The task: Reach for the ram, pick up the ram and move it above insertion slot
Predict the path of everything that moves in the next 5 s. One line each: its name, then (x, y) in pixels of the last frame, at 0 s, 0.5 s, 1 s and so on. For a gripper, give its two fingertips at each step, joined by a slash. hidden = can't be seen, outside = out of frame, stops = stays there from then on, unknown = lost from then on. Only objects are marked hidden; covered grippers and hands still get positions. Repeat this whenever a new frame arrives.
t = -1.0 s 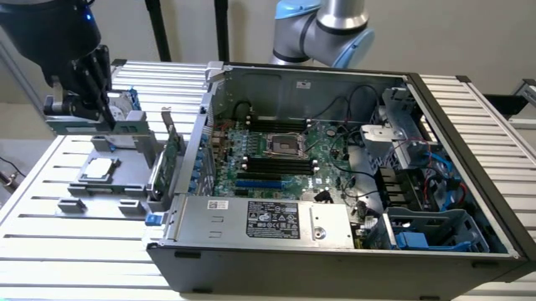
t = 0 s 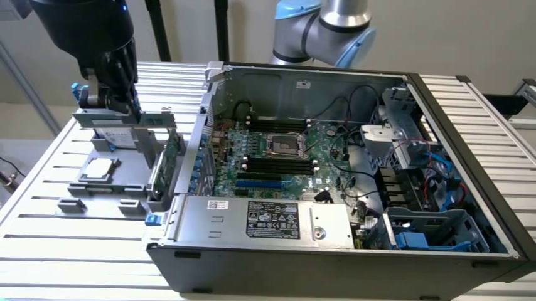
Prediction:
green RAM stick: (125, 120) (140, 120) (156, 120) (171, 120) (186, 119) (202, 118) (218, 117) (233, 117) (246, 115) (257, 113) (269, 111)
black robot gripper: (136, 122)/(137, 119) (151, 121)/(152, 118) (167, 121)/(168, 118) (183, 121)/(183, 118) (198, 120)/(198, 117) (213, 120)/(213, 116) (228, 119)/(228, 116) (243, 118)/(243, 115) (255, 117)/(255, 113) (264, 114)/(264, 111) (274, 112)/(274, 109)

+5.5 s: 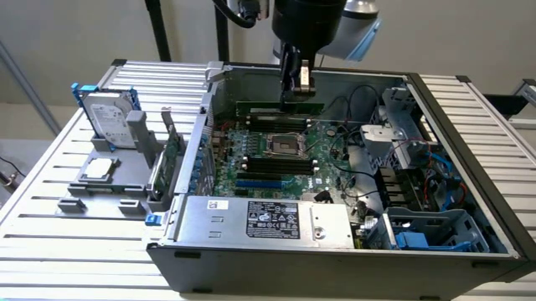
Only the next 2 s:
green RAM stick: (280, 109) (286, 107) (288, 106) stops

